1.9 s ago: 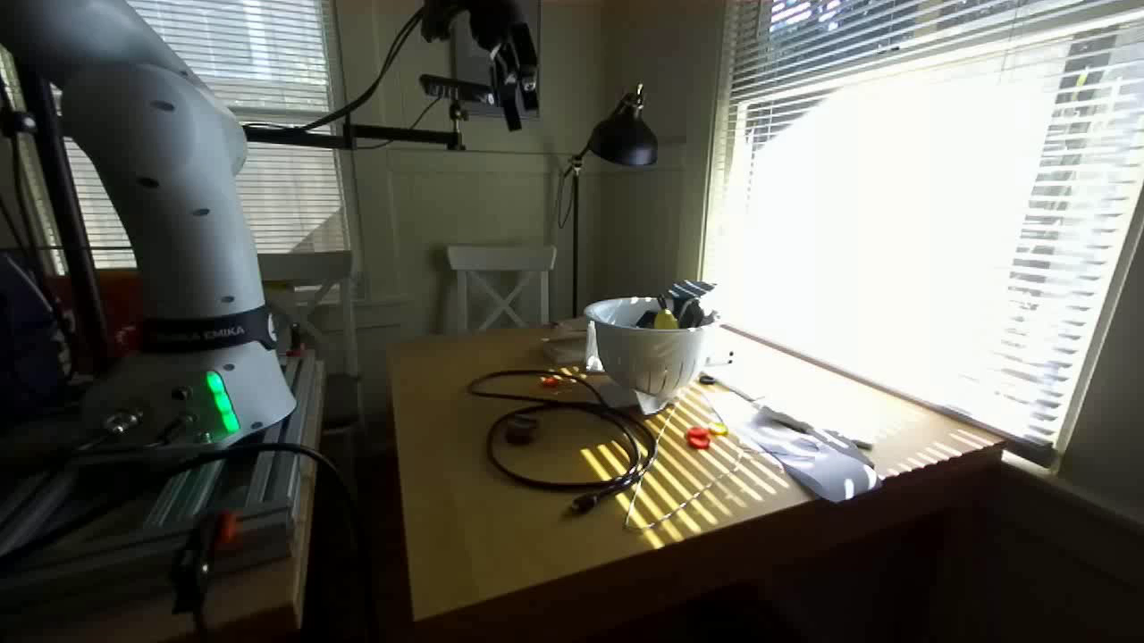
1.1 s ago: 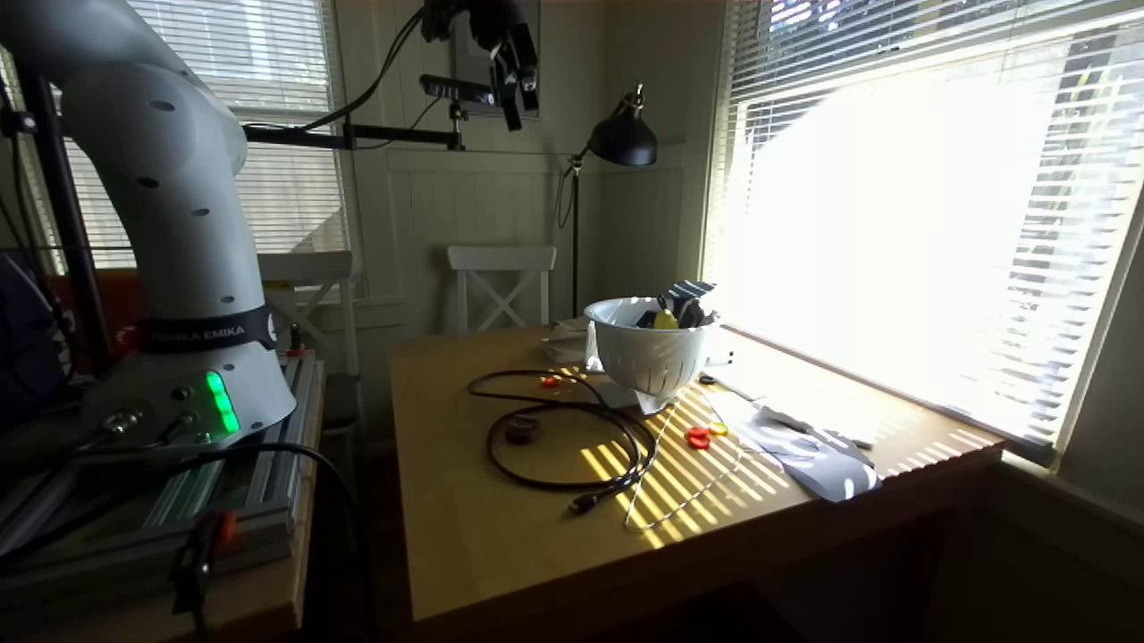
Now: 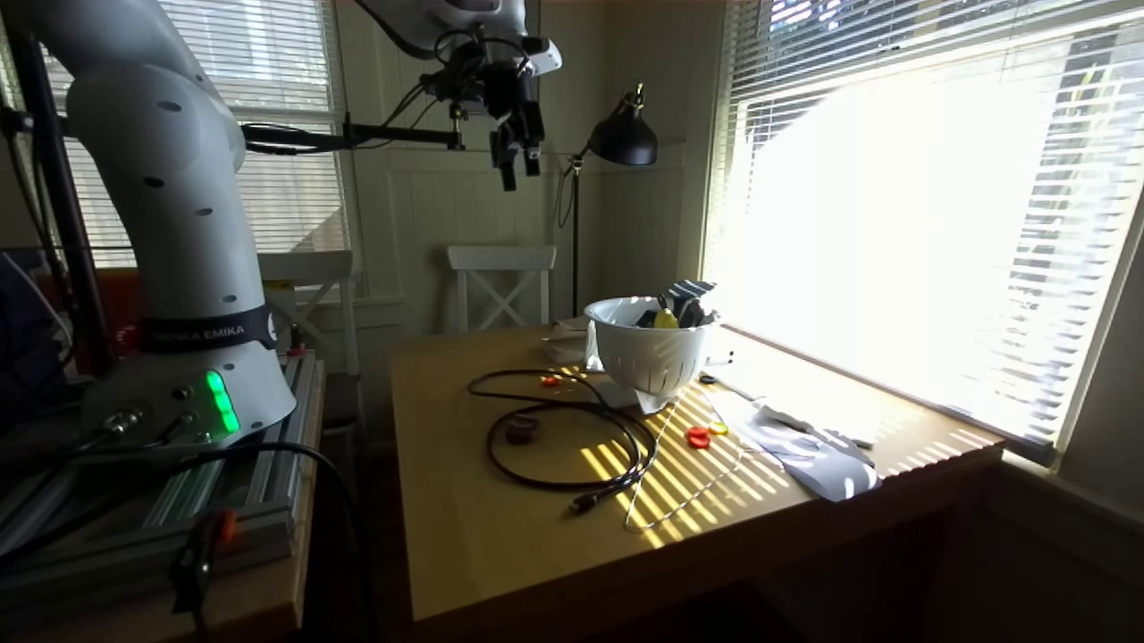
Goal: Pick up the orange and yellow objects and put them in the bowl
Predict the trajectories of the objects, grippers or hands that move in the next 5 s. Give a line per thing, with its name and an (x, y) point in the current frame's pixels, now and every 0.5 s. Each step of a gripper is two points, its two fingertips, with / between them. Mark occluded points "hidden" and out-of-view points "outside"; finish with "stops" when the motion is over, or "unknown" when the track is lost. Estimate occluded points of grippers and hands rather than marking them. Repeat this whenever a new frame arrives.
gripper: (535, 175)/(514, 189) (539, 229)/(515, 237) (548, 257)/(515, 260) (537, 323)/(498, 318) (547, 335)/(511, 330) (569, 363)/(535, 355) (568, 369)/(530, 367) (567, 373)/(529, 370) (573, 376)/(534, 370) (564, 381)/(532, 376) (562, 384)/(547, 381)

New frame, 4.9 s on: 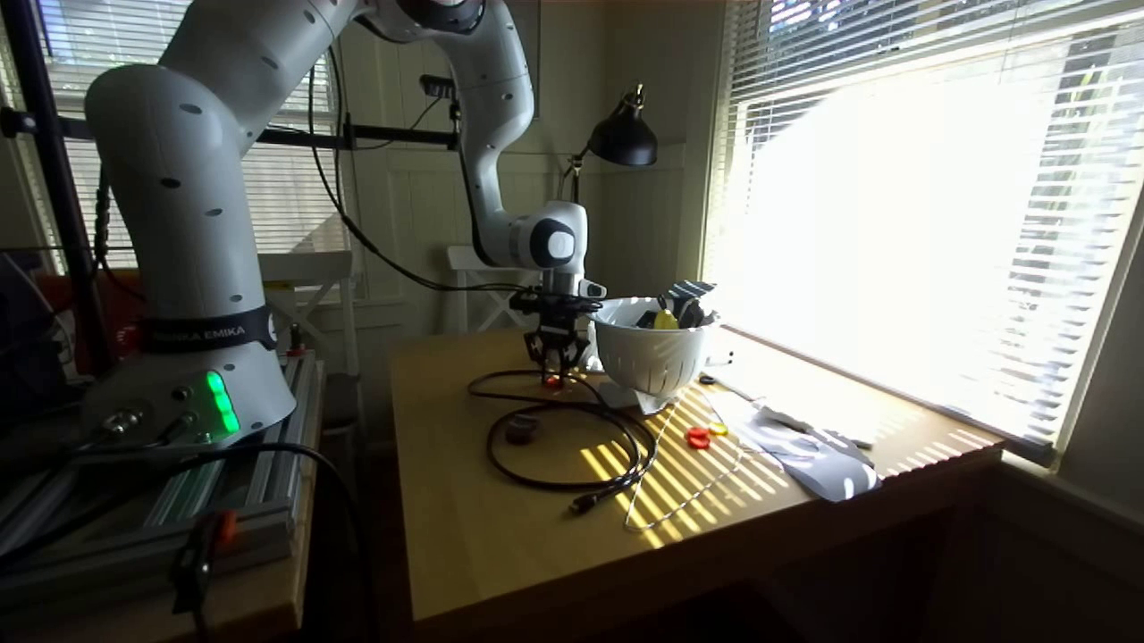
small orange disc: (552, 380) (545, 377) (540, 350) (556, 312) (576, 279) (601, 283) (572, 286) hidden hidden hidden hidden
gripper: (561, 384)/(546, 382) (553, 382)/(537, 380) (549, 348)/(533, 352) (564, 305)/(549, 313) (586, 271)/(572, 278) (612, 288)/(597, 290) (583, 289)/(569, 289) (585, 292)/(572, 291) (617, 262)/(603, 259) (646, 252)/(621, 242) (645, 302)/(630, 282)

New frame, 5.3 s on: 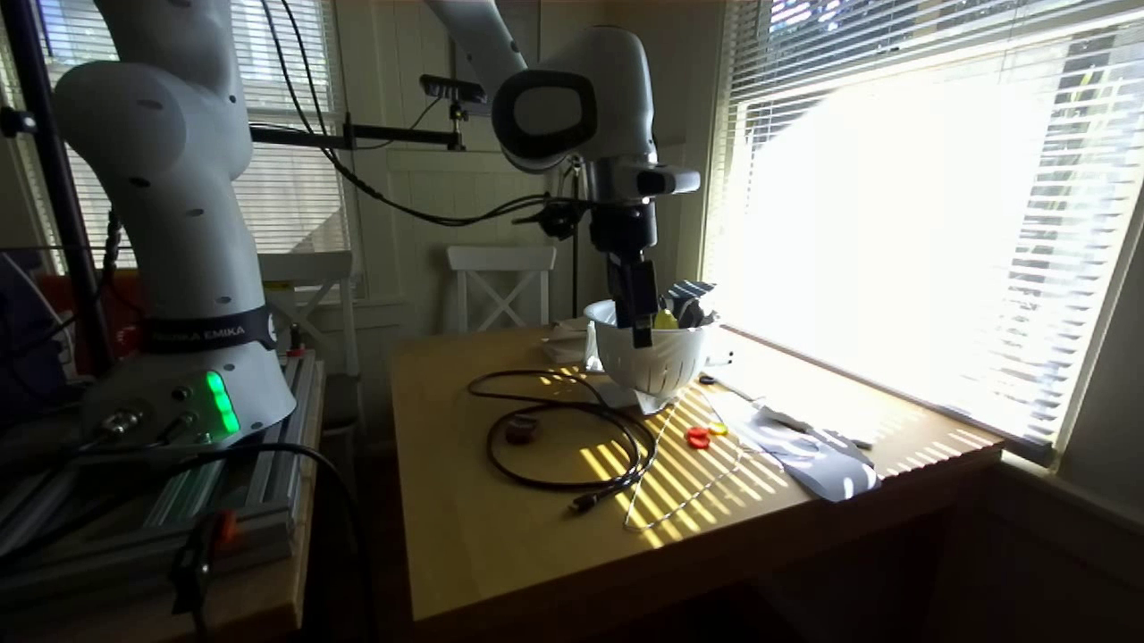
gripper: (643, 347)/(627, 329) (645, 348)/(622, 333) (686, 348)/(638, 340) (725, 373)/(663, 368) (727, 388)/(668, 383) (725, 384)/(666, 379) (703, 399)/(649, 385) (718, 414)/(666, 398) (731, 424)/(681, 407) (727, 442)/(680, 423) (719, 443)/(696, 433)

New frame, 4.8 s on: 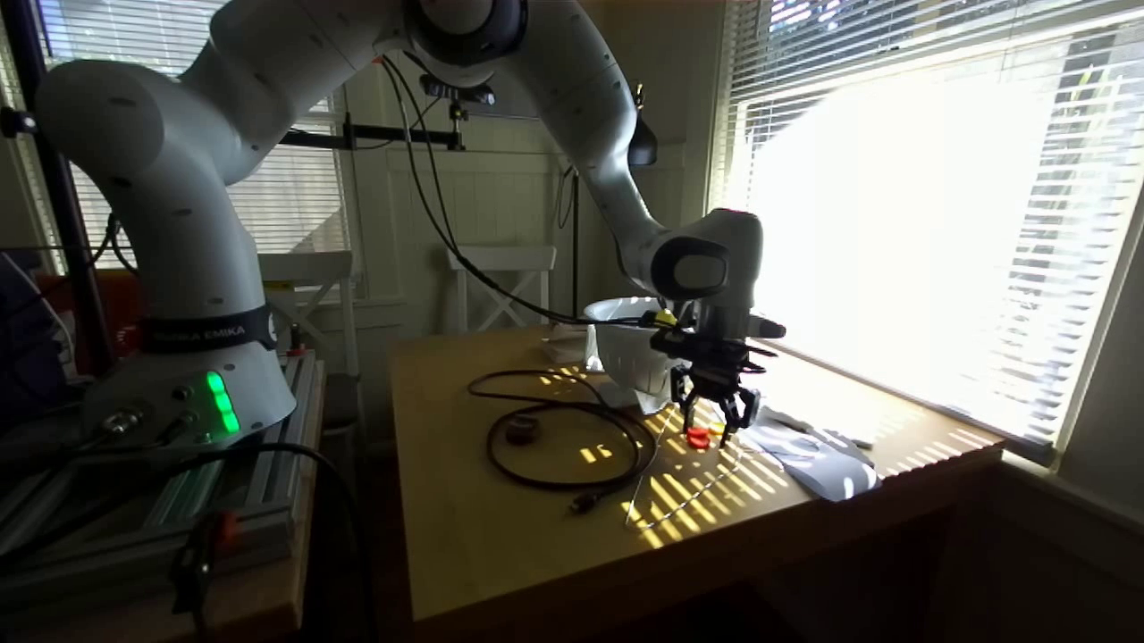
small orange disc: (697, 434) (704, 426) (722, 375) (690, 318) hidden hidden hidden hidden hidden hidden hidden
gripper: (723, 445)/(689, 431) (713, 442)/(695, 434) (741, 375)/(722, 372) (709, 304)/(689, 305) (684, 299)/(650, 299) (716, 367)/(658, 356) (721, 419)/(670, 398) (731, 444)/(684, 418) (724, 452)/(680, 426) (728, 458)/(684, 433) (703, 447)/(681, 434)

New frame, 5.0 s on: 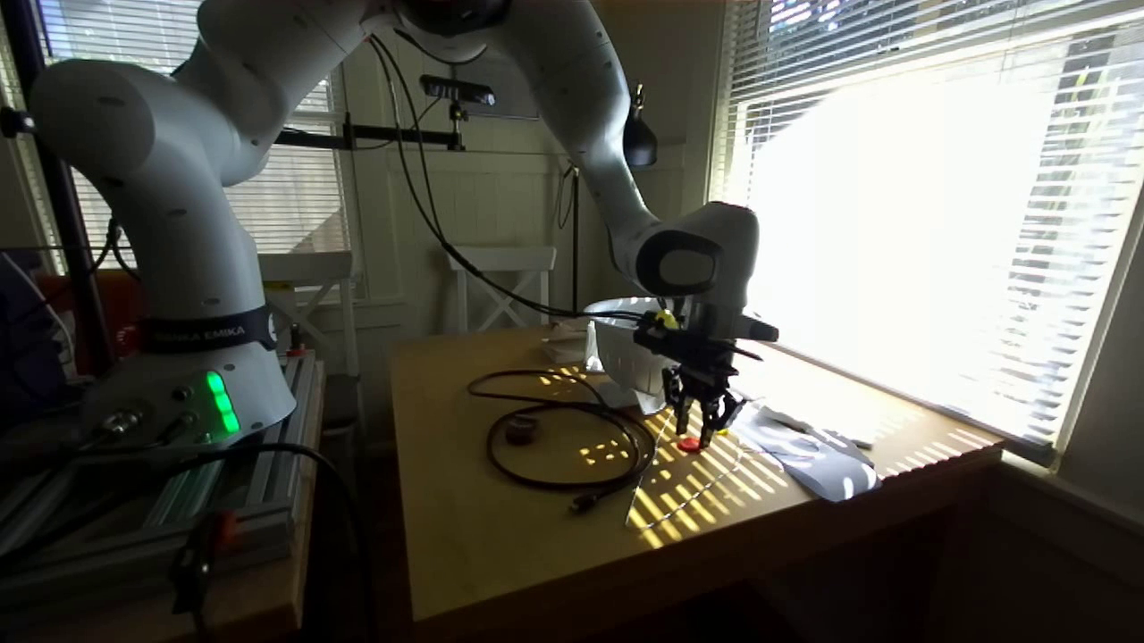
small orange disc: (690, 445) (685, 443) (685, 443) (685, 443) (685, 443) (695, 437) (706, 430) (731, 347) (688, 294) hidden hidden
gripper: (703, 447)/(681, 434) (676, 429)/(676, 429) (696, 426)/(673, 414) (708, 437)/(666, 415) (713, 447)/(673, 426) (702, 449)/(684, 439) (717, 435)/(701, 427) (745, 350)/(725, 347) (700, 277)/(680, 277) (716, 301)/(670, 293) (729, 375)/(676, 353)

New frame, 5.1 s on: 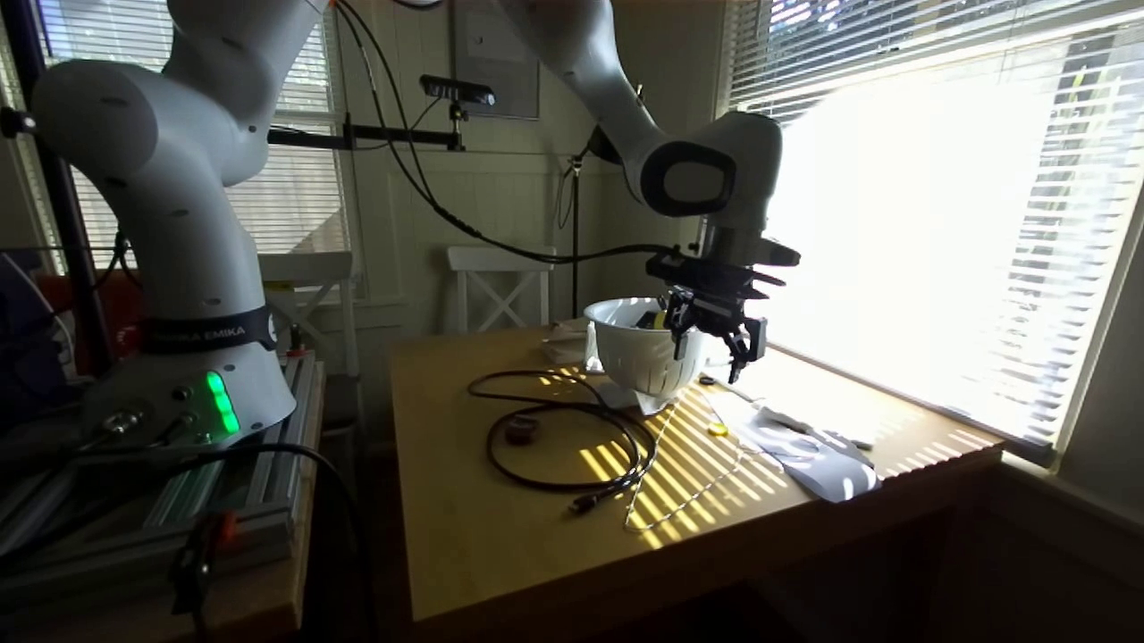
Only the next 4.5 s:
small yellow disc: (719, 429) (719, 429) (719, 429) (719, 429) (719, 429) (719, 429) (719, 429) (726, 404) (735, 371) (745, 337)
gripper: (731, 381)/(681, 360) (749, 418)/(702, 398) (747, 423)/(702, 402) (744, 422)/(700, 401) (734, 425)/(691, 404) (733, 434)/(691, 411) (732, 434)/(699, 417) (726, 430)/(710, 422) (731, 428)/(714, 421) (767, 353)/(748, 352)

